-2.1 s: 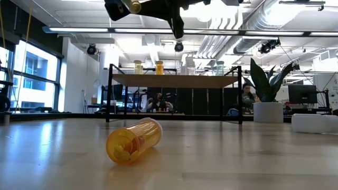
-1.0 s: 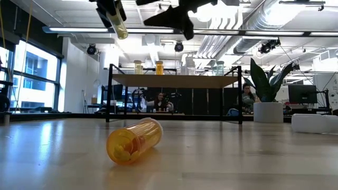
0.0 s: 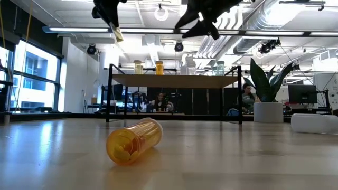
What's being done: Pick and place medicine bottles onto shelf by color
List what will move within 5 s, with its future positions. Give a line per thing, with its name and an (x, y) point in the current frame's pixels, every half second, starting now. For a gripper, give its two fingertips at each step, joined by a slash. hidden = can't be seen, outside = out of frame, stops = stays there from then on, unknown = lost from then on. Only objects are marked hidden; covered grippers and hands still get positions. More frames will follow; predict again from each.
pale yellow medicine bottle: (116, 30) (126, 50) (133, 62) (134, 65) stops
robot's left gripper: (115, 30)/(117, 28) (127, 48)/(130, 45) (131, 60)/(134, 57) (133, 64)/(137, 62) (134, 65)/(138, 63) (134, 65)/(139, 62) (134, 65)/(139, 62) (139, 56)/(144, 53) (141, 30)/(145, 25) (147, 17)/(152, 11) (142, 28)/(147, 20)
robot's right gripper: (176, 29)/(182, 37) (187, 48)/(193, 54) (188, 50)/(195, 56) (190, 51)/(196, 57) (190, 52)/(197, 57) (191, 52)/(197, 58) (192, 53)/(198, 59) (192, 53)/(198, 59) (193, 54)/(200, 60) (204, 46)/(209, 53) (232, 37)/(236, 46)

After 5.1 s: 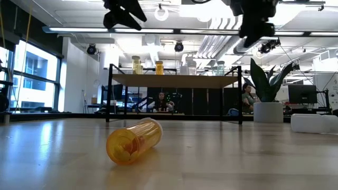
pale green medicine bottle: hidden hidden hidden hidden hidden hidden hidden hidden hidden (294, 91) (223, 39)
robot's left gripper: (141, 29)/(146, 21) (131, 27)/(133, 15) (126, 22)/(127, 9) (124, 23)/(124, 10) (124, 23)/(124, 10) (124, 23)/(124, 10) (125, 23)/(124, 10) (125, 23)/(124, 10) (125, 23)/(124, 10) (124, 22)/(122, 7) (134, 14)/outside
robot's right gripper: (241, 39)/(245, 48) (280, 58)/(291, 66) (317, 62)/outside outside outside outside outside outside outside (290, 96)/(302, 99) (220, 42)/(228, 47)

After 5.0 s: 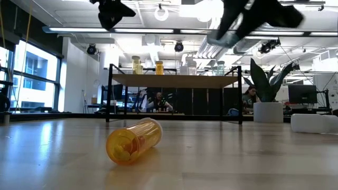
pale green medicine bottle: (223, 39) (194, 1) hidden hidden hidden hidden hidden hidden hidden hidden (164, 1)
robot's left gripper: (134, 14)/outside (141, 4)/outside outside outside outside outside outside outside outside outside outside
robot's right gripper: (220, 42)/(228, 47) outside/(195, 6) outside outside outside outside outside outside outside outside outside

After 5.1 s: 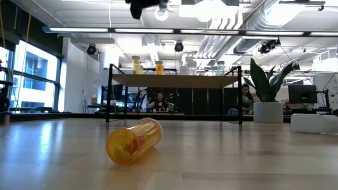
pale green medicine bottle: (164, 1) (170, 20) (170, 23) (169, 23) (169, 23) (169, 23) (180, 23) (197, 24) (213, 26) (219, 37) (216, 42)
robot's left gripper: outside (174, 23)/(175, 20) (172, 26)/(174, 23) (173, 25)/(174, 22) (172, 25)/(174, 22) (172, 26)/(174, 22) (170, 30)/(174, 22) (167, 29)/(171, 23) stops
robot's right gripper: outside outside (169, 4)/(168, 12) (168, 13)/(167, 19) (168, 14)/(167, 18) (168, 14)/(168, 18) (170, 18)/(170, 22) (186, 9)/(187, 12) (213, 23)/(214, 25) (217, 32)/(220, 35) (212, 35)/(214, 38)

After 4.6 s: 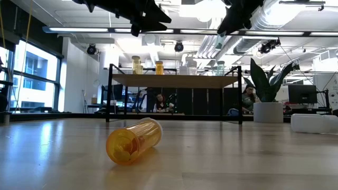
pale green medicine bottle: (221, 39) (214, 43) (217, 48) (221, 52) (220, 63) (221, 66) stops
robot's right gripper: (218, 34)/(220, 37) (211, 39)/(213, 41) (224, 52)/(225, 53) (226, 50)/(228, 51) (220, 55)/(222, 56) (221, 61)/(223, 62) (220, 61)/(223, 63) (220, 61)/(223, 63) (220, 62)/(223, 63) (219, 61)/(222, 62) (218, 60)/(221, 61)

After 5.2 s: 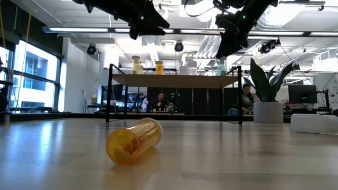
robot's left gripper: (165, 33)/(169, 27) (165, 33)/(169, 27) (161, 26)/(165, 19) (152, 17)/(154, 9) (144, 13)/(146, 4) (135, 4)/outside (128, 22)/(131, 18) (126, 25)/(129, 21) stops
robot's right gripper: (217, 59)/(220, 61) (215, 50)/(218, 52) (215, 40)/(218, 43) (212, 31)/(215, 36) (206, 19)/(208, 24) (191, 5)/(195, 9) (191, 45)/(195, 46) (196, 58)/(201, 58) (197, 62)/(203, 63) (195, 69)/(201, 70) (194, 68)/(199, 69)

